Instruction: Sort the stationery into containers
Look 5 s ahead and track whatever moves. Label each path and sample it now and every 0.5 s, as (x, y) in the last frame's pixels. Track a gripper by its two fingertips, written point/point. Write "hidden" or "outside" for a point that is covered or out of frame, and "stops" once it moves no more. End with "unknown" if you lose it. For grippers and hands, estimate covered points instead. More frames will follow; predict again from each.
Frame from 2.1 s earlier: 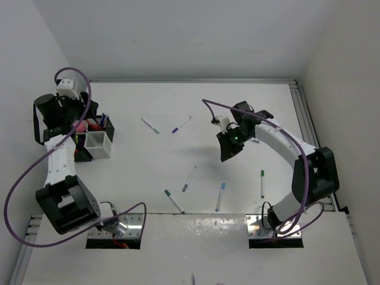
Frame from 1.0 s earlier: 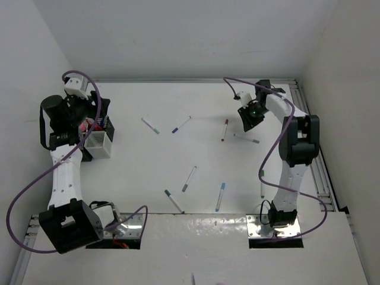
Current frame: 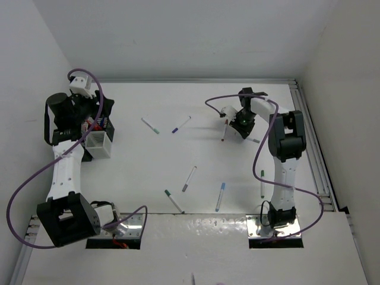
white marker with pale blue-grey cap: (246, 138) (241, 140) (213, 135) (202, 142) (196, 142) hidden hidden hidden (88, 129) (93, 137) (100, 142)
left gripper: (99, 91)/(115, 102) (115, 97)/(128, 106) (188, 129)/(182, 146) (207, 147)/(201, 160) (204, 149)/(199, 156) (179, 140)/(178, 144) (144, 123)/(147, 127) (98, 114)/(100, 117) (80, 115)/(83, 117) (83, 114)/(91, 122) (84, 109)/(95, 121)
right gripper: (243, 139)/(248, 135) (239, 139)/(242, 137) (210, 132)/(213, 133) (200, 136)/(203, 138) (193, 137)/(197, 139) (209, 133)/(216, 137) (235, 127)/(246, 133) (254, 160)/(267, 162) (258, 165)/(270, 167) (258, 171)/(268, 173) (259, 176)/(267, 177)

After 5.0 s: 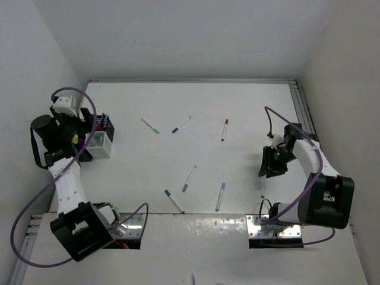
white marker with green cap: (262, 184) (262, 184) (262, 183) (260, 174) (253, 160) (238, 146) (206, 127) (183, 130) (176, 129) (144, 118) (82, 123)
left gripper: (84, 109)/(95, 121) (92, 106)/(104, 117) (91, 102)/(103, 111) (90, 99)/(102, 108) (89, 98)/(102, 105) (113, 100)/(126, 108) (155, 106)/(166, 117) (173, 112)/(180, 120) (172, 110)/(174, 113) (140, 101)/(142, 104) (78, 115)/(81, 118)
right gripper: (259, 176)/(267, 178) (261, 178)/(269, 177) (261, 182)/(267, 180) (258, 173)/(262, 172) (251, 160)/(255, 159) (236, 146)/(240, 146) (204, 127)/(207, 129) (181, 130)/(184, 132) (179, 130)/(184, 133) (187, 131)/(204, 135) (212, 162)/(225, 160)

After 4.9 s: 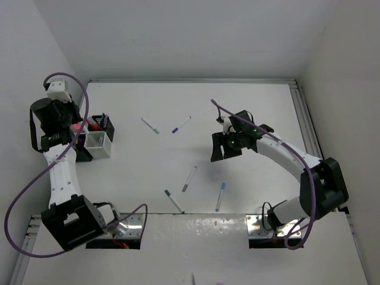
white marker with green cap: (81, 122) (90, 131) (96, 142) (97, 144) (97, 144) (97, 144) (97, 144) (97, 144) (97, 144) (97, 144) hidden
white marker with sky-blue cap: (220, 197) (220, 197) (220, 197) (220, 197) (222, 189) (221, 180) (219, 172) (217, 164) (215, 156) (212, 148) (193, 133)
left gripper: (77, 115)/(80, 117) (83, 119)/(85, 121) (84, 108)/(93, 117) (81, 101)/(93, 110) (79, 98)/(93, 107) (77, 97)/(92, 106) (75, 98)/(90, 106) (73, 98)/(89, 106) (71, 98)/(87, 106) (69, 98)/(86, 106) (105, 105)/(118, 112)
right gripper: (211, 162)/(224, 159) (214, 166)/(228, 167) (214, 176)/(226, 178) (218, 185)/(231, 186) (220, 182)/(227, 182) (219, 175)/(223, 175) (217, 170)/(221, 170) (215, 166)/(219, 165) (213, 161)/(217, 161) (211, 156)/(215, 156) (193, 141)/(198, 142)

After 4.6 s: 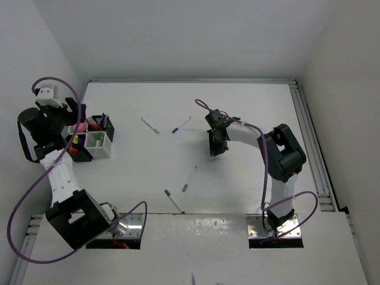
white marker with sky-blue cap: (212, 147) (190, 131) (173, 134) (162, 155) (159, 154) (159, 154) (159, 154) (160, 157) (117, 128) (94, 127) (96, 132)
left gripper: (69, 98)/(85, 106) (110, 105)/(122, 113) (137, 109)/(147, 116) (148, 110)/(158, 116) (148, 111)/(156, 130) (158, 138)/(168, 143) (159, 143)/(168, 146) (166, 145)/(169, 147) (118, 113)/(121, 115) (89, 111)/(93, 112) (90, 117)/(93, 118)
right gripper: (211, 156)/(215, 156) (191, 139)/(195, 141) (173, 130)/(182, 134) (162, 129)/(178, 136) (203, 142)/(212, 142) (227, 148)/(236, 148) (229, 150)/(238, 150) (230, 151)/(238, 151) (214, 152)/(222, 154) (202, 154)/(210, 156) (192, 159)/(200, 159)

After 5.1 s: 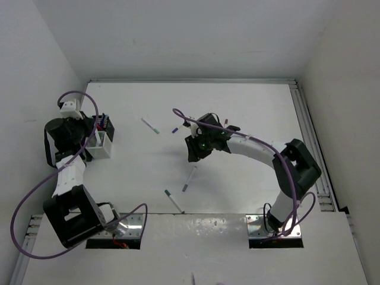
white marker with sky-blue cap: (97, 134) (101, 140) (102, 142) (102, 142) (102, 142) (102, 142) hidden hidden hidden hidden hidden
white marker with dark teal cap: (175, 202) (175, 202) (175, 202) (177, 199) (178, 163) (172, 126) (159, 119) (153, 142) (152, 154) stops
left gripper: (91, 120)/(94, 121) (85, 111)/(95, 124) (77, 103)/(92, 118) (75, 99)/(91, 112) (88, 99)/(104, 106) (113, 99)/(127, 102) (146, 102)/(153, 107) (151, 107)/(154, 110) (147, 128)/(155, 128) (147, 149)/(158, 149) (148, 153)/(157, 153)
right gripper: (189, 162)/(197, 161) (177, 177)/(184, 177) (170, 204)/(178, 208) (176, 204)/(182, 207) (178, 166)/(183, 168) (172, 129)/(176, 131) (159, 121)/(166, 124) (155, 123)/(172, 127) (187, 137)/(200, 140) (217, 144)/(228, 146) (224, 145)/(235, 146)

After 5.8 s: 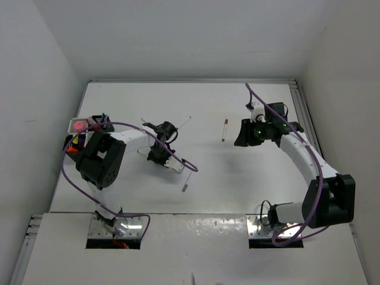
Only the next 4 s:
white marker with dark teal cap: (149, 157) (156, 142) (97, 121) (92, 133) (89, 136) (88, 129) (91, 143) (93, 145) (93, 145)
left gripper: (151, 159)/(154, 161) (158, 141)/(163, 141) (95, 109)/(98, 112) (88, 123)/(91, 126) (86, 126)/(89, 129) (82, 117)/(87, 121) (73, 115)/(91, 125) (80, 114)/(98, 121) (85, 115)/(101, 121)
right gripper: (235, 145)/(246, 146) (228, 142)/(238, 143) (217, 145)/(229, 145) (205, 152)/(217, 152) (196, 158)/(208, 157) (194, 159)/(206, 158) (189, 171)/(199, 172) (185, 178)/(193, 180) (186, 179)/(191, 180)

